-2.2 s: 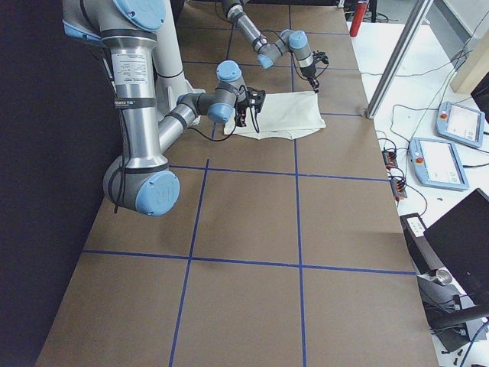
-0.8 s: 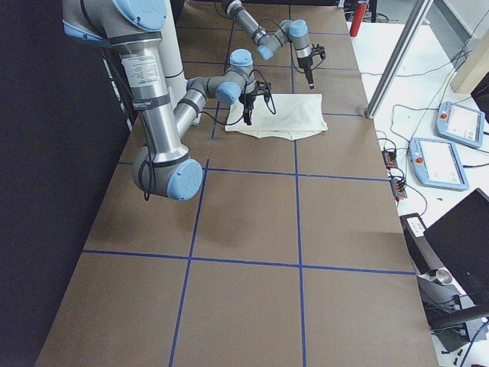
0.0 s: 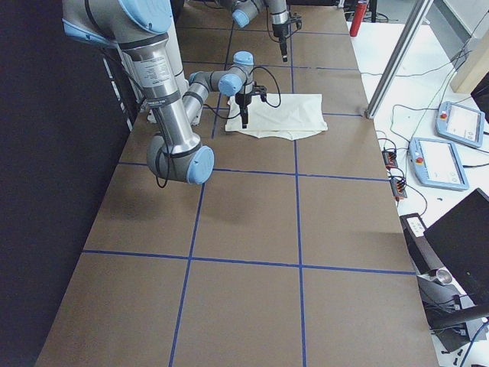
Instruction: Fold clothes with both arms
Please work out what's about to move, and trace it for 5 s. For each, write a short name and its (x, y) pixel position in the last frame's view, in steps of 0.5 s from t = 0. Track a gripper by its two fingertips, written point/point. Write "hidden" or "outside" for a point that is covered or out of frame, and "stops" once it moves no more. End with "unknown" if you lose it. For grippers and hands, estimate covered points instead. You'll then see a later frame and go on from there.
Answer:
robot's right gripper: (242, 117)/(244, 128) (241, 121)/(244, 131) (240, 124)/(242, 134) (239, 127)/(241, 137) (241, 131)/(243, 141) (245, 140)/(248, 150) (253, 144)/(257, 153) (271, 133)/(276, 143) (285, 124)/(290, 134) (289, 129)/(294, 139) (290, 132)/(296, 142)

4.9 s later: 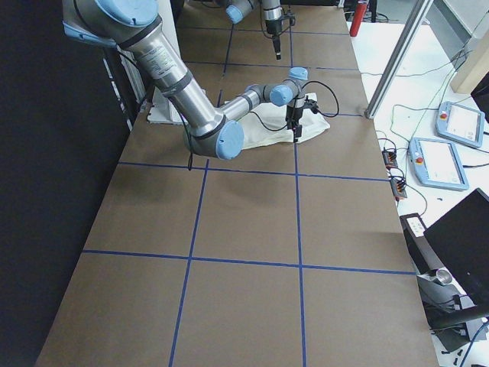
robot's left gripper: (278, 53)/(279, 60) (278, 53)/(279, 60) (278, 53)/(279, 60) (267, 62)/(269, 68) (235, 84)/(239, 91) (232, 97)/(237, 103) (227, 101)/(231, 106) (227, 102)/(230, 107) (228, 104)/(230, 106) (230, 102)/(230, 102) (232, 96)/(232, 96)
robot's right gripper: (289, 132)/(295, 142) (297, 135)/(303, 146) (312, 147)/(319, 157) (312, 124)/(319, 137) (299, 113)/(304, 128) (295, 112)/(299, 128) (295, 112)/(299, 128) (295, 112)/(299, 128) (295, 113)/(299, 129) (290, 115)/(292, 131) (272, 114)/(267, 128)

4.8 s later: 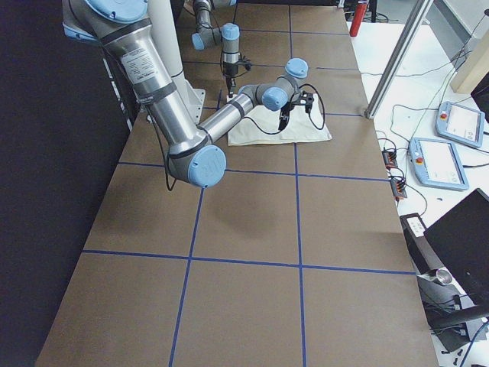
robot's left gripper: (231, 98)/(231, 98) (233, 95)/(233, 96) (232, 96)/(233, 96) (232, 96)/(232, 96) (232, 96)/(232, 96) (232, 96)/(232, 96) (232, 96)/(232, 96) (232, 96)/(232, 96) (232, 96)/(232, 96) (226, 90)/(226, 90) (214, 82)/(214, 82)
robot's right gripper: (282, 114)/(280, 129) (260, 116)/(252, 129) (245, 119)/(234, 129) (240, 123)/(229, 133) (237, 127)/(226, 136) (235, 129)/(226, 137) (234, 129)/(226, 136) (233, 130)/(229, 133) (233, 128)/(232, 129) (230, 121)/(230, 121) (221, 116)/(220, 117)

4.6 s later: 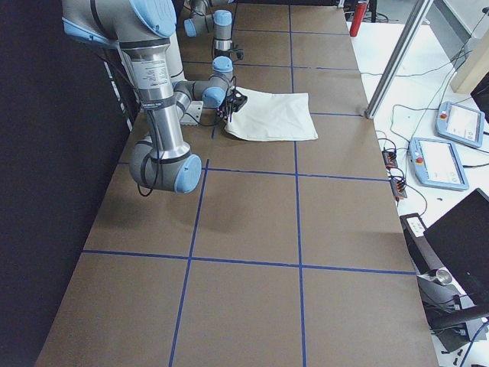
cream white garment: (270, 115) (273, 114) (275, 113) (278, 112) (281, 112) (284, 112) stops
robot's left gripper: (222, 87)/(222, 87) (215, 82)/(215, 82) (239, 78)/(239, 78) (273, 80)/(273, 80) (290, 79)/(290, 80) (299, 84)/(301, 88) (302, 73)/(306, 80) (293, 63)/(296, 68) stops
robot's right gripper: (227, 119)/(227, 120) (221, 115)/(221, 116) (244, 109)/(243, 110) (282, 106)/(282, 106) (301, 109)/(300, 110) (310, 113)/(307, 119) (311, 102)/(305, 115) (292, 106)/(289, 117) (291, 115)/(291, 125) (303, 124)/(304, 134) (320, 136)/(323, 146)

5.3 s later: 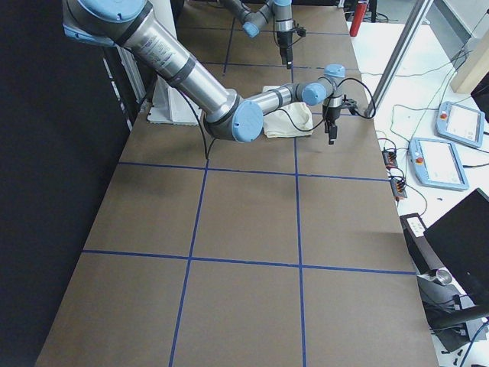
robot's left gripper: (285, 66)/(289, 70) (269, 79)/(274, 82) (272, 88)/(275, 90) (268, 92)/(271, 94) (266, 92)/(269, 95) (262, 93)/(266, 96) (263, 85)/(267, 89) (271, 52)/(272, 57) (283, 14)/(280, 22) outside outside
robot's right gripper: (327, 134)/(331, 144) (334, 123)/(338, 136) (335, 122)/(340, 135) (336, 121)/(340, 135) (336, 120)/(340, 134) (336, 121)/(340, 135) (333, 123)/(337, 138) (327, 146)/(330, 164) (315, 195)/(321, 218) (280, 224)/(285, 250) (260, 222)/(261, 250)

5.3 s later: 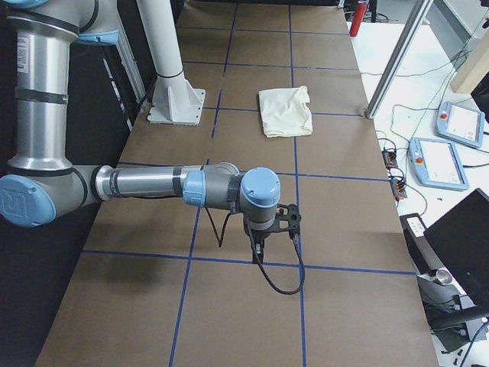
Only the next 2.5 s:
robot's right gripper: (257, 229)/(257, 258) (254, 239)/(253, 267) (255, 238)/(254, 267) stops

